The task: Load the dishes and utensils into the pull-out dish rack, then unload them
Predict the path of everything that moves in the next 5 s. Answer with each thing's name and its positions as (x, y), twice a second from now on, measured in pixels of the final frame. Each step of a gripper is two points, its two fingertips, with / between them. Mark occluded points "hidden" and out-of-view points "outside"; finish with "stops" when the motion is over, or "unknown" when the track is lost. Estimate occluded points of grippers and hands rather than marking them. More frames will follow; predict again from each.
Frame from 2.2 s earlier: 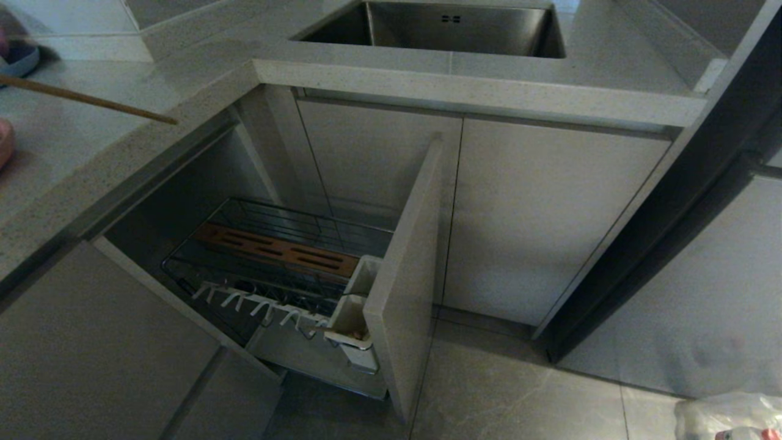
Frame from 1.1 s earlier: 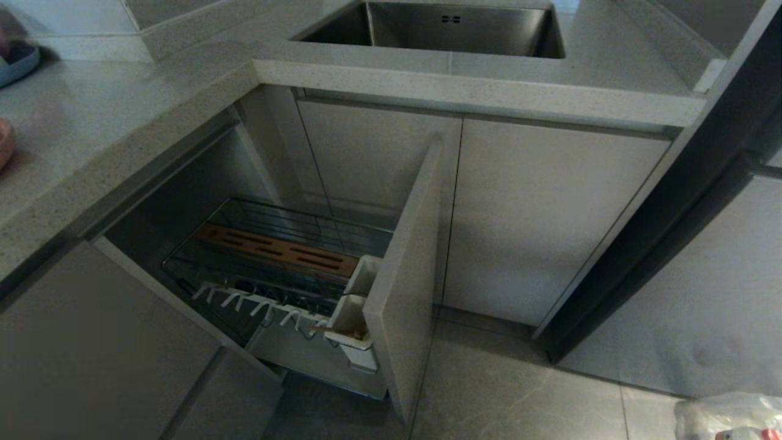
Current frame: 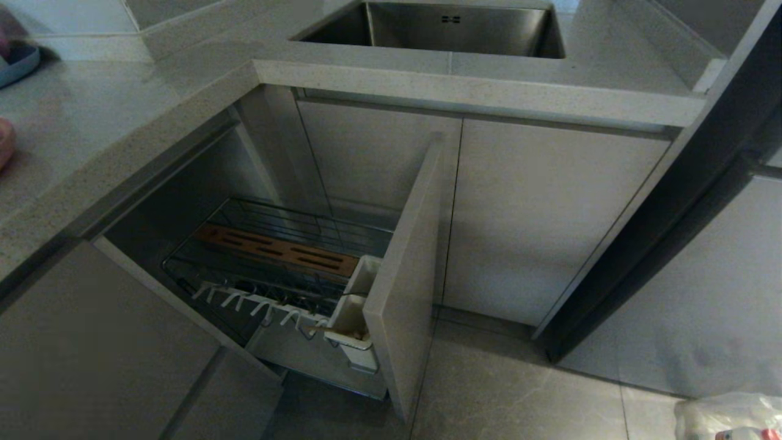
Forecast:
robot's left gripper: outside outside outside outside outside outside outside outside outside outside (63, 42)/(64, 41)

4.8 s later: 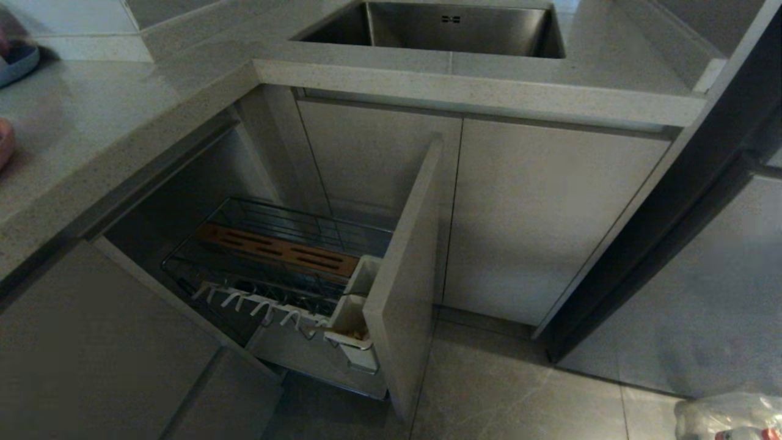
wooden chopstick: (337, 332) (337, 332) (337, 332) (337, 332) (337, 332) (337, 332) (337, 332) (337, 332) (338, 332) (338, 330) (324, 314)
robot's left gripper: outside (159, 120)/(160, 119) (232, 240)/(233, 240) (249, 306)/(253, 304) (258, 322)/(306, 301) (268, 337)/(329, 311) (284, 341)/(348, 315) (291, 343)/(355, 317) (309, 334)/(338, 322) (324, 329)/(328, 327) (318, 308)/(322, 306)

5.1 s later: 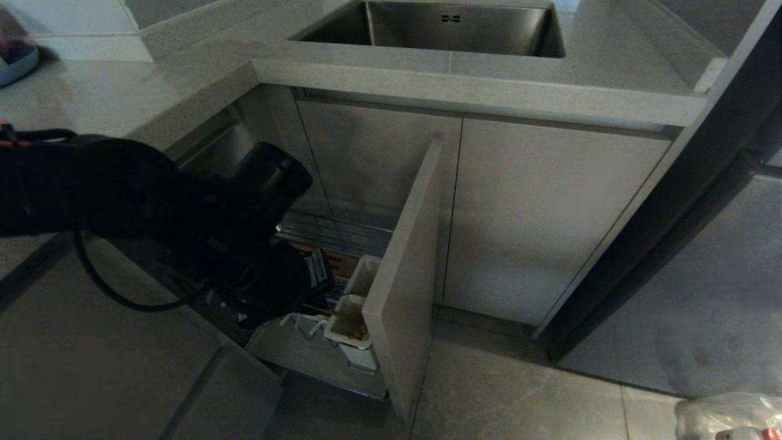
wooden chopstick: (321, 310) (304, 290) (269, 270) (180, 187) (68, 70) hidden hidden hidden hidden hidden hidden
robot's left gripper: (316, 304)/(320, 302) (293, 278)/(297, 276) (246, 259)/(251, 256) (132, 177)/(138, 174) outside outside outside outside outside outside outside

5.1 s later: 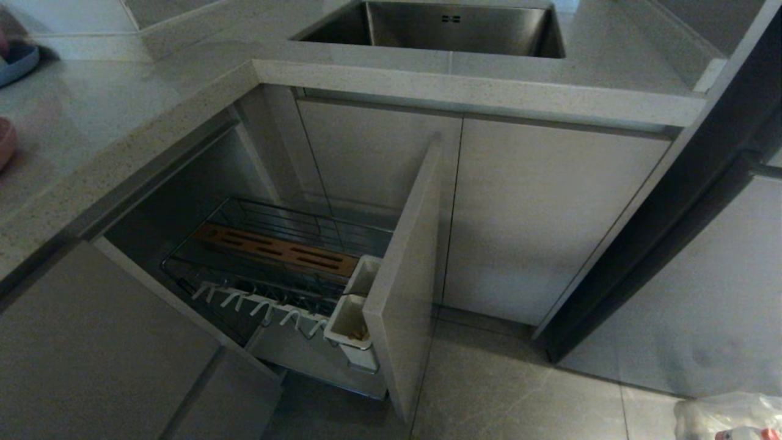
pull-out dish rack drawer: (328, 279) (328, 279) (328, 279) (328, 279) (328, 279) (328, 279) (328, 279) (326, 279) (306, 272) (279, 262) (252, 252)
robot's left gripper: outside outside outside outside outside outside (393, 146)/(394, 145) (438, 238)/(439, 238) (398, 225)/(400, 225) (338, 195)/(339, 195) (262, 185)/(263, 185)

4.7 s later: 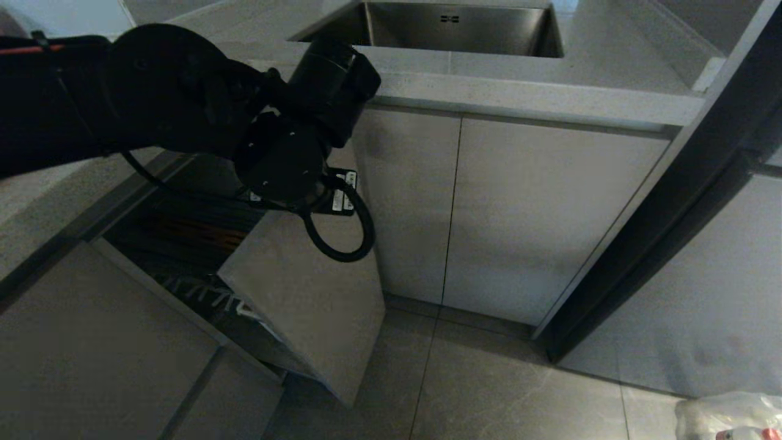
pull-out dish rack drawer: (268, 258) (238, 247) (226, 242) (226, 242) (226, 242) (226, 242) (226, 242) (226, 242) (226, 242) (227, 243) (245, 262)
robot's left gripper: (302, 190)/(303, 190) (228, 176)/(229, 177) (240, 175)/(241, 176) (224, 126)/(226, 126) outside outside outside outside outside stops

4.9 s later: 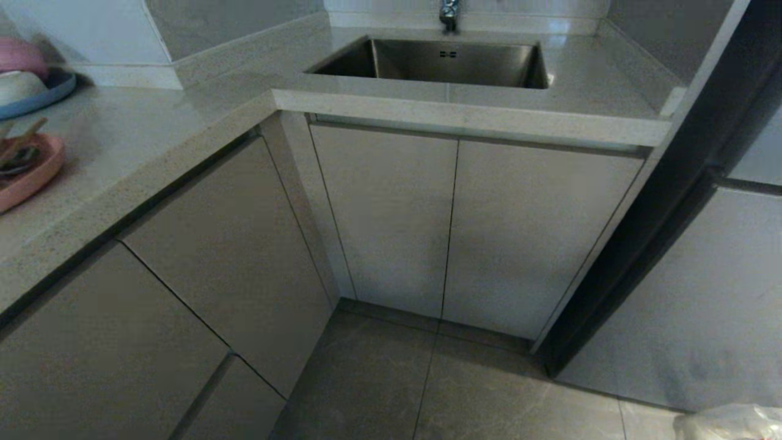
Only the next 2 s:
wooden chopstick: (2, 137) (44, 179) (74, 191) (103, 201) (132, 210)
wooden chopstick: (16, 147) (56, 180) (85, 191) (114, 201) (143, 210)
pull-out dish rack drawer: (243, 259) (260, 279) (268, 292) (275, 305) (282, 318)

